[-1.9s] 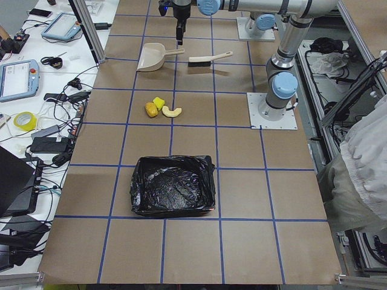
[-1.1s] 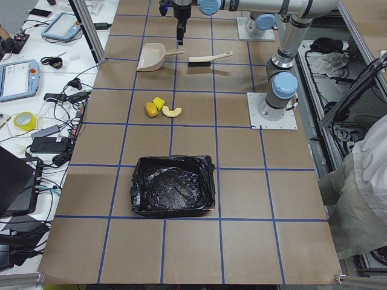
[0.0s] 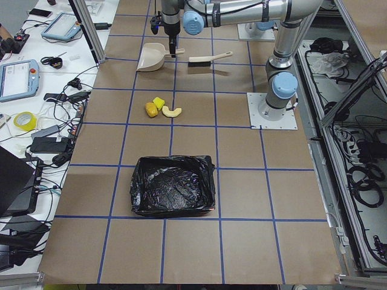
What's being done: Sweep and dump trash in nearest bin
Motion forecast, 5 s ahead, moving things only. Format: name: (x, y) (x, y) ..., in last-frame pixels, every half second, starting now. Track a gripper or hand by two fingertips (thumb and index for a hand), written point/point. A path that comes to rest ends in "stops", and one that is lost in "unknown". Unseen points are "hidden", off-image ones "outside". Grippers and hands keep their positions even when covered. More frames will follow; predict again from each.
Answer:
beige dustpan: (154, 56) (154, 56) (154, 56) (154, 56) (154, 56) (154, 56) (154, 56) (154, 56) (154, 56) (151, 61) (147, 66)
robot's left gripper: (174, 57)/(175, 45) (153, 65)/(154, 53) (140, 58)/(141, 46) (151, 51)/(152, 40) (163, 55)/(164, 45) (171, 56)/(171, 46) (173, 57)/(173, 47) (174, 58)/(175, 50) (174, 56)/(175, 53) (169, 58)/(171, 54) (163, 68)/(167, 65)
robot's right gripper: outside outside (199, 14)/(199, 7) (211, 32)/(210, 23) (217, 46)/(216, 37) (224, 55)/(221, 46) (227, 57)/(224, 49) (225, 62)/(222, 54) stops

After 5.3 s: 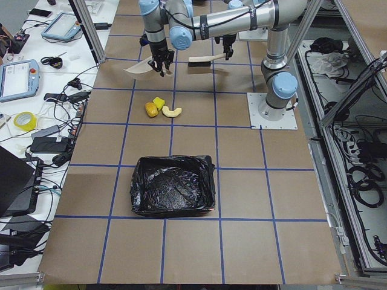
beige dustpan: (145, 68) (149, 89) (152, 110) (156, 131) stops
beige brush with black bristles: (204, 60) (204, 61) (204, 61) (204, 62) (192, 54) (176, 60) (169, 70) (167, 82) (165, 93) (167, 100) (169, 106)
yellow sponge piece: (158, 103) hidden hidden hidden hidden hidden hidden hidden (157, 105) (159, 110) (160, 116)
robot's left gripper: (163, 77)/(168, 74) (165, 109)/(172, 106) (158, 140)/(165, 139) (152, 152)/(159, 152) (151, 152)/(158, 152) (152, 150)/(158, 150) (151, 150)/(157, 149) stops
robot's right gripper: (226, 61)/(224, 54) (226, 61)/(224, 55) (225, 61)/(224, 56) (225, 60)/(224, 57) (215, 53)/(215, 50) (198, 58)/(198, 55) (184, 70)/(184, 67) (176, 82)/(177, 79) (186, 92)/(186, 89) (190, 101)/(190, 98) (192, 108)/(192, 106)

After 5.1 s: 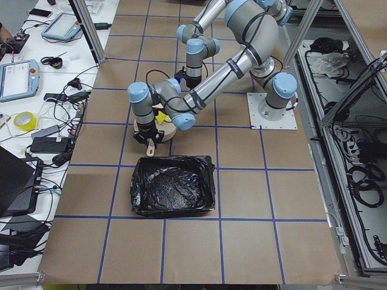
beige brush with black bristles: (169, 108) (169, 111) (166, 109) (161, 101) (151, 95) (150, 97) (157, 105) (160, 109) (164, 112) (167, 105) (171, 84)
yellow sponge piece: (160, 117) (160, 122) (158, 124) (154, 123) (154, 123) (155, 123) (155, 124) (155, 125) (155, 126) (155, 127) hidden
robot's right gripper: (191, 110)/(192, 107) (190, 115)/(191, 113) (189, 113)/(191, 112) (183, 99)/(184, 97) (170, 91)/(171, 89) (170, 97)/(170, 94) (177, 105)/(177, 102) (184, 112)/(184, 109) (184, 117)/(184, 115) (184, 108)/(184, 106) (179, 86)/(179, 84)

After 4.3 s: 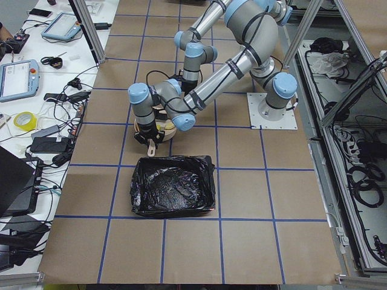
beige dustpan: (154, 132) (152, 127) (151, 122) (149, 117) (155, 124) (161, 131) (166, 155) (171, 186) (176, 206) (181, 216) (187, 225)
beige brush with black bristles: (166, 114) (169, 92) (173, 71) (177, 49) (186, 52) (196, 55) (199, 57) stops
orange-yellow oval toy food: hidden hidden hidden (136, 114) (143, 122) (149, 131) (155, 155) (161, 185) hidden hidden hidden
yellow sponge piece: (155, 127) hidden hidden hidden hidden (165, 135) (169, 156) (174, 186) hidden hidden hidden
pale curved bread piece: (171, 125) (169, 120) (167, 115) (166, 110) (172, 111) (179, 113) hidden hidden hidden hidden (194, 196)
human hand on the left: outside outside outside outside outside (7, 137)/(13, 140) (8, 139)/(13, 141) (9, 141)/(15, 143) (16, 138)/(22, 140) (28, 131)/(36, 133) (41, 124)/(50, 126)
robot's left gripper: (150, 148)/(157, 148) (150, 149)/(157, 148) (150, 147)/(156, 147) (145, 139)/(151, 139) (153, 138)/(160, 137) (170, 157)/(178, 155) (179, 186)/(187, 184) (183, 222)/(192, 219) (188, 242)/(197, 240) (187, 244)/(197, 242) (182, 248)/(192, 248)
robot's right gripper: (184, 115)/(184, 112) (180, 96)/(180, 94) (180, 65)/(181, 63) (197, 48)/(197, 46) (214, 51)/(213, 48) (219, 54)/(218, 51) (220, 56)/(219, 53) stops

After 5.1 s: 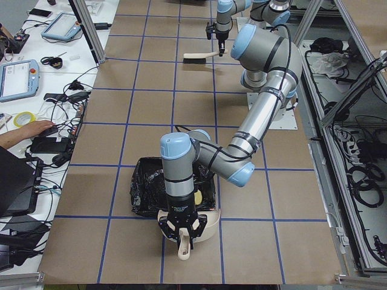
beige dustpan: (189, 227) (184, 220) (179, 214) (174, 207) (169, 178) (164, 147) (159, 117) (144, 94) (135, 78) (140, 70) (146, 61)
yellow tape roll: (25, 121) (25, 121) (25, 121) (25, 121) (23, 120) (22, 119) (21, 118) (18, 116) stops
grey USB hub: (45, 132) hidden hidden hidden hidden hidden hidden (17, 135) (16, 135) stops
human hand on the left: (45, 122)/(54, 124) (45, 123)/(54, 125) (45, 124)/(54, 126) (45, 126)/(54, 127) (40, 126)/(49, 127) (35, 126)/(43, 127) (30, 127)/(37, 127) (28, 131)/(43, 129) (26, 133)/(37, 130) (34, 132)/(47, 132) (43, 132)/(57, 134)
robot's left gripper: (181, 249)/(192, 248) (177, 245)/(187, 245) (166, 235)/(178, 236) (161, 223)/(172, 225) (157, 201)/(168, 203) (160, 168)/(169, 169) (160, 140)/(168, 139) (155, 109)/(162, 107) (156, 88)/(160, 84) (159, 75)/(162, 71) (164, 65)/(166, 61)
robot's right gripper: (220, 57)/(219, 54) (219, 57)/(219, 53) (217, 58)/(216, 52) (213, 54)/(212, 45) (210, 45)/(209, 36) (206, 28)/(205, 19) (197, 11)/(198, 2) outside outside outside outside

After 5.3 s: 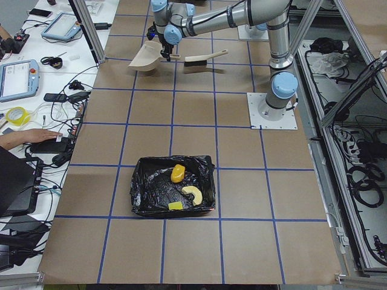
grey USB hub: (14, 135) (13, 135) (13, 135) (13, 135) (14, 135) (14, 135) hidden hidden hidden (4, 127) hidden
human hand on the left: (47, 131)/(62, 135) (34, 131)/(45, 133) (26, 131)/(35, 131) (22, 132)/(30, 131) (19, 133)/(29, 132) (16, 135)/(27, 134) (19, 136)/(30, 136) outside outside outside outside
human hand on the right: outside outside outside outside outside (6, 133)/(4, 127) (27, 134)/(30, 130) outside outside outside outside
robot's left gripper: (170, 61)/(172, 57) (175, 62)/(176, 58) (176, 62)/(177, 59) (176, 62)/(177, 59) (175, 60)/(177, 54) (177, 51)/(179, 41) (194, 35)/(195, 25) (203, 27)/(204, 17) stops

